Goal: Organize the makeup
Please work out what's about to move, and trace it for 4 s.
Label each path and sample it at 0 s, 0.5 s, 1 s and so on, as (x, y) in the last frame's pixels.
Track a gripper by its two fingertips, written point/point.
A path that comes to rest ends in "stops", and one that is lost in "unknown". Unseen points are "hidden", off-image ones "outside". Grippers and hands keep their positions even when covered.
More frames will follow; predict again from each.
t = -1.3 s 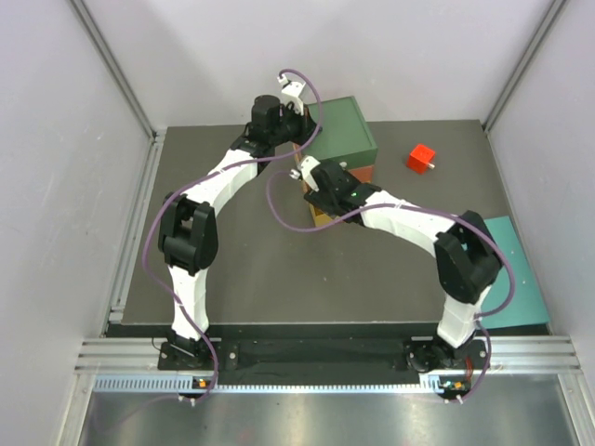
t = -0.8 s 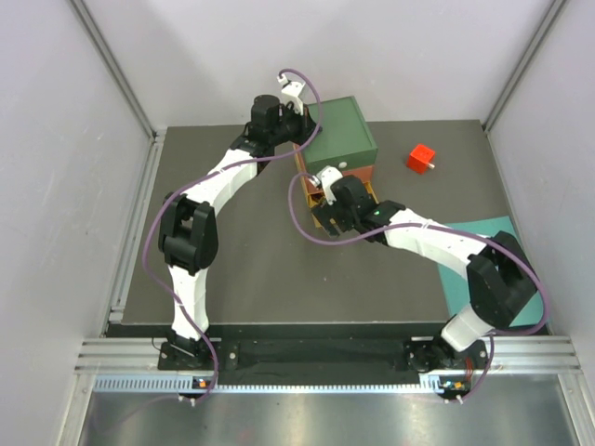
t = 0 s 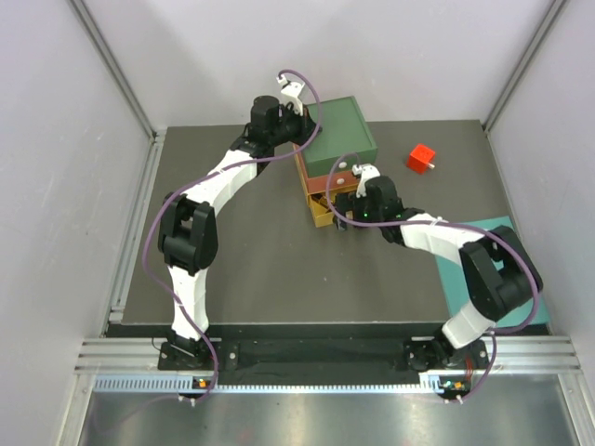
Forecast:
green-topped three-drawer organizer: (336, 151) (335, 151) (332, 149) (328, 148) (328, 148) (328, 148) (328, 148) (325, 146) (324, 145)
yellow drawer with white knob: (341, 202) (337, 194) (335, 190) (332, 188) (332, 188) (332, 188) (330, 184) (326, 179) (325, 178)
robot's left gripper: (319, 129)/(319, 129) (319, 129)/(319, 129) (313, 126)/(313, 126) (313, 126)/(313, 126) (313, 126)/(313, 126) (313, 126)/(313, 126) (313, 126)/(313, 126) (309, 124)/(309, 124) (308, 123)/(308, 123)
robot's right gripper: (335, 219)/(362, 212) (327, 211)/(354, 205) (321, 199)/(348, 195) (323, 205)/(349, 204) (343, 202)/(362, 213) (345, 198)/(348, 206) (344, 196)/(344, 196) (339, 182)/(339, 182) (356, 178)/(361, 183)

